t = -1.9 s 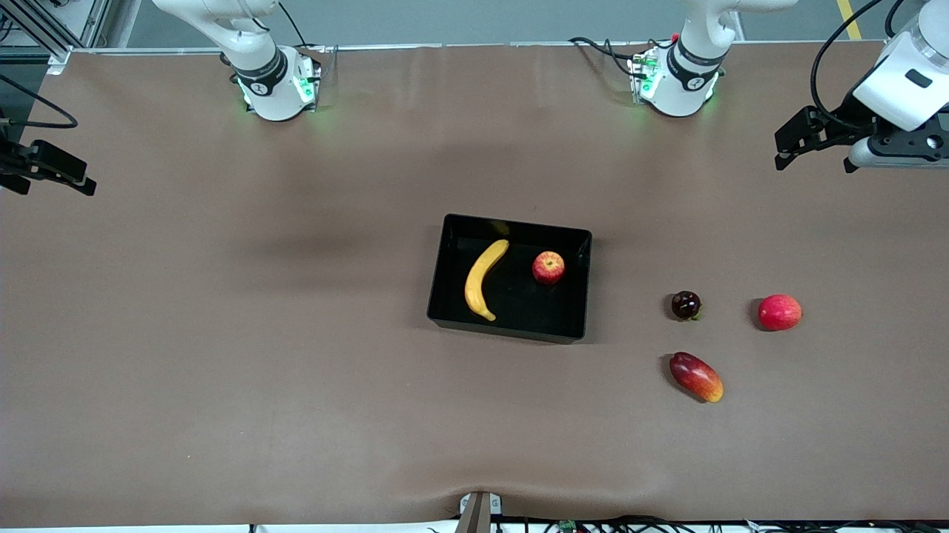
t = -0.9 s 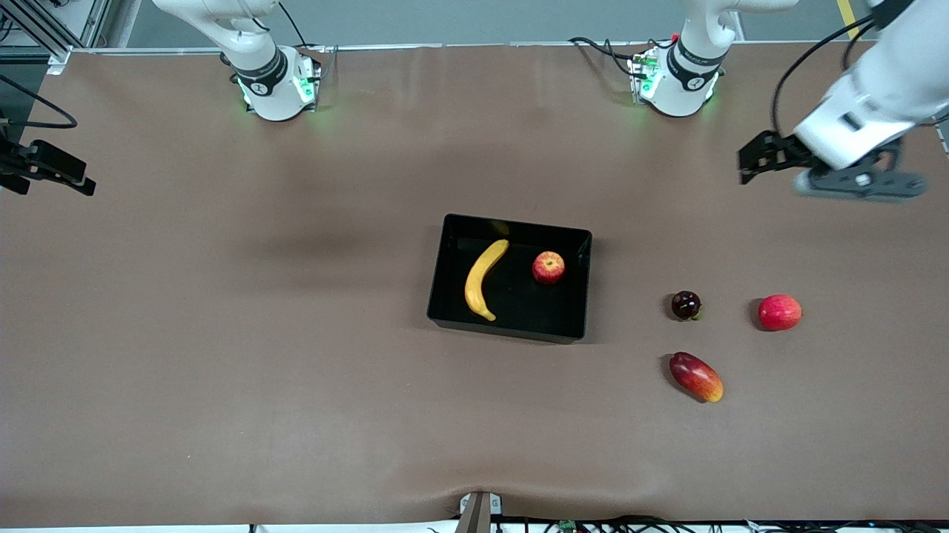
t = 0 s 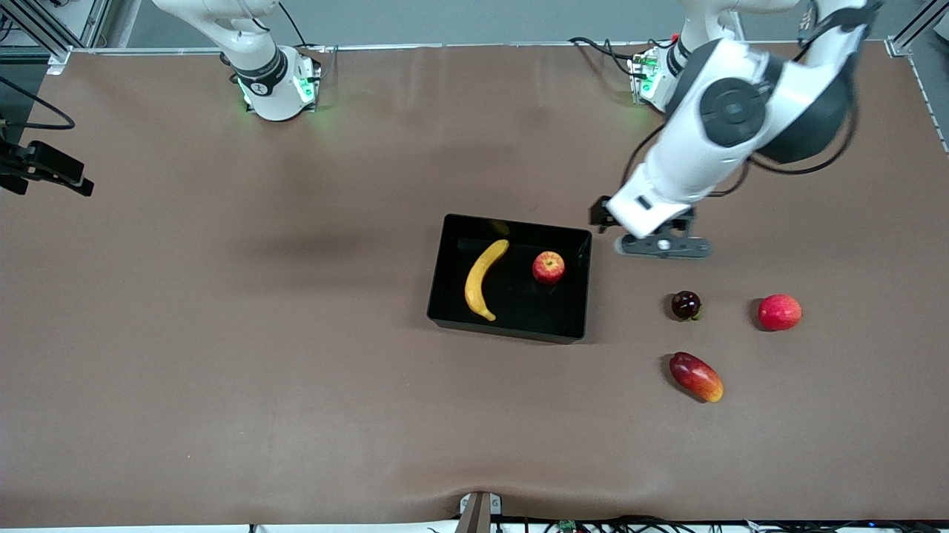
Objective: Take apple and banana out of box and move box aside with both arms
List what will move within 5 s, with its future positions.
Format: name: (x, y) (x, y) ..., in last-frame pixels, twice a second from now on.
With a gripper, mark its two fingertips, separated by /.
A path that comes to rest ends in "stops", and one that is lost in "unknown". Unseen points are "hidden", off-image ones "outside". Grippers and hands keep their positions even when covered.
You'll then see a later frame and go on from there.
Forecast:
red-yellow apple: (549, 266) (549, 266) (549, 266) (549, 266) hidden hidden (614, 315) (675, 333) (718, 350) (727, 349) (730, 346)
robot's left gripper: (600, 229)/(650, 232) (545, 244)/(589, 236) (528, 253)/(567, 238) (525, 264)/(561, 249) (527, 273)/(562, 258) (530, 278)/(557, 266) (550, 293)/(583, 279) (668, 333)/(706, 324) (708, 349)/(743, 342) (711, 347)/(745, 342) (717, 343)/(747, 338)

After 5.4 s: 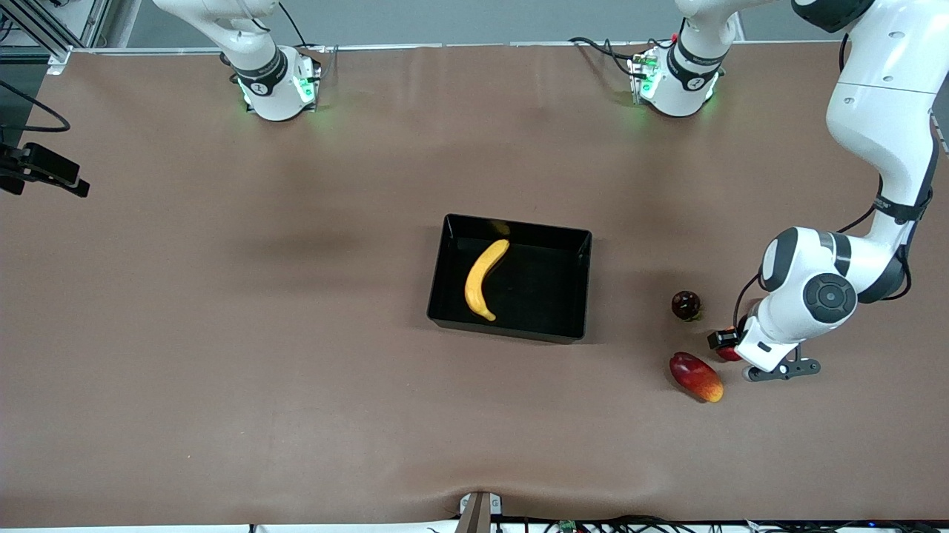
yellow banana: (482, 278) (482, 278) (482, 278) (482, 278) (482, 278) (482, 278) (484, 282) (485, 285) (494, 299) (520, 316) (586, 334)
robot's left gripper: (718, 345)/(751, 340) (711, 331)/(759, 328) (606, 284)/(655, 289) (510, 262)/(555, 268) (477, 277)/(518, 280) (464, 280)/(503, 283) (464, 286)/(501, 289) (469, 291)/(488, 292) (475, 302)/(491, 302) (502, 322)/(520, 321) (563, 336)/(582, 334)
robot's right gripper: (24, 189)/(85, 191) (24, 189)/(85, 191) (24, 189)/(84, 191) (24, 189)/(84, 191) (24, 189)/(84, 191) (24, 189)/(84, 191) (24, 190)/(84, 192) (23, 190)/(84, 192) (31, 205)/(90, 207) (46, 218)/(103, 220) (95, 237)/(145, 235)

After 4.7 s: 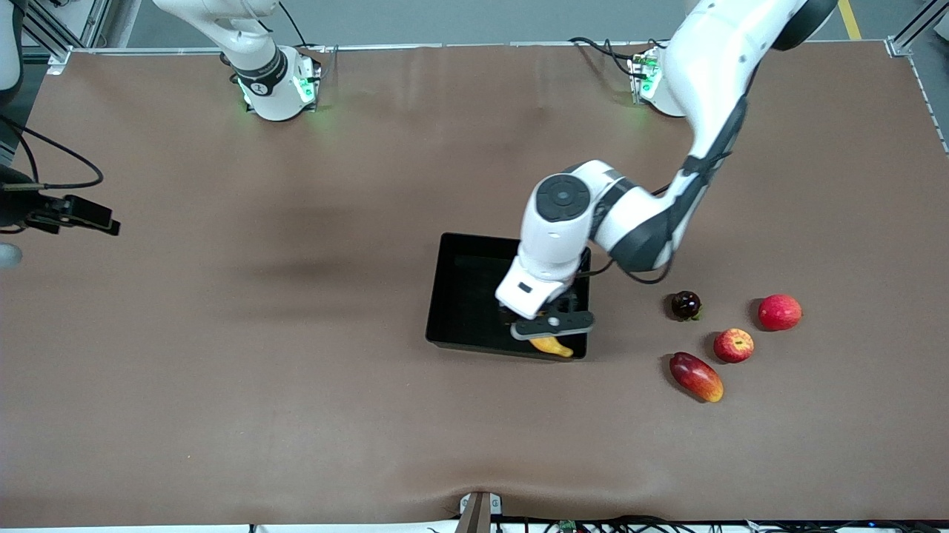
yellow banana: (541, 321) (641, 350) (738, 371) (787, 378) (794, 380) (779, 377) stops
black box: (509, 296) (509, 296) (509, 296) (509, 296) (509, 296) (509, 296) (507, 300) (505, 304) (475, 306) (431, 306) (358, 302)
robot's left gripper: (520, 326)/(539, 324) (626, 348)/(646, 348) (729, 358)/(750, 364) (777, 371)/(796, 381) (773, 378)/(791, 388) (754, 376)/(770, 384) (753, 376)/(769, 384) (751, 373)/(785, 390) (773, 378)/(816, 399) (797, 359)/(845, 377) (797, 334)/(850, 338)
robot's right gripper: (60, 227)/(115, 229) (118, 247)/(164, 246) (184, 274)/(223, 271) (283, 271)/(326, 272) (385, 258)/(427, 265) (431, 261)/(470, 268) (420, 273)/(451, 279) (436, 277)/(438, 277) (423, 287)/(426, 287) (360, 285)/(363, 286) (273, 291)/(275, 291)

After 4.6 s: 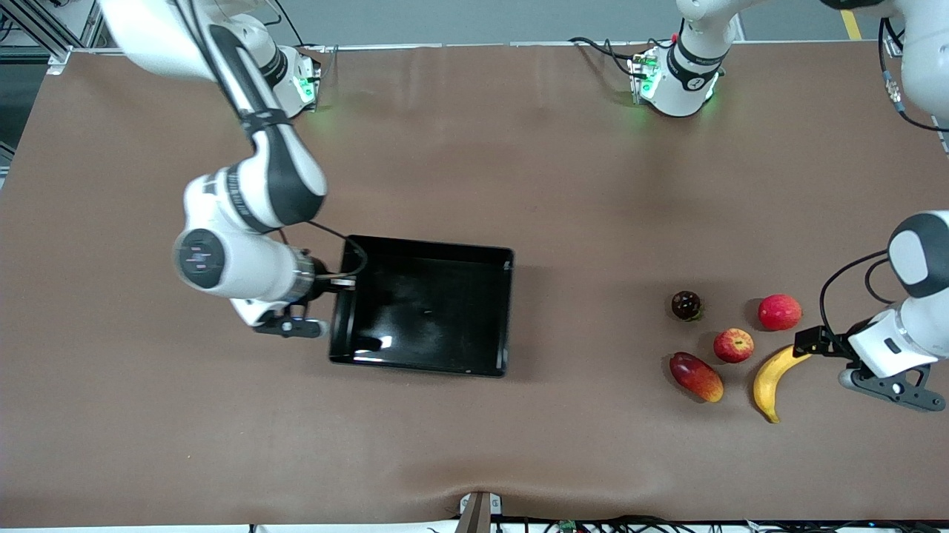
black box: (423, 306) (341, 301) (260, 296) (200, 291) stops
robot's left gripper: (797, 353)/(846, 369) (796, 328)/(849, 329) (816, 279)/(879, 276) (847, 235)/(916, 229) (818, 190)/(888, 186) (821, 172)/(889, 166) (819, 174)/(886, 168) (809, 174)/(875, 170) (804, 174)/(870, 170) (801, 175)/(867, 171) (787, 173)/(853, 171)
robot's right gripper: (344, 286)/(347, 286) (254, 291)/(257, 291) (169, 286)/(171, 286) (128, 283)/(130, 283) (134, 274)/(139, 274) (98, 283)/(127, 280) (4, 321)/(57, 310) outside/(36, 283) (3, 226)/(64, 218) (33, 188)/(91, 185) (30, 167)/(90, 164)

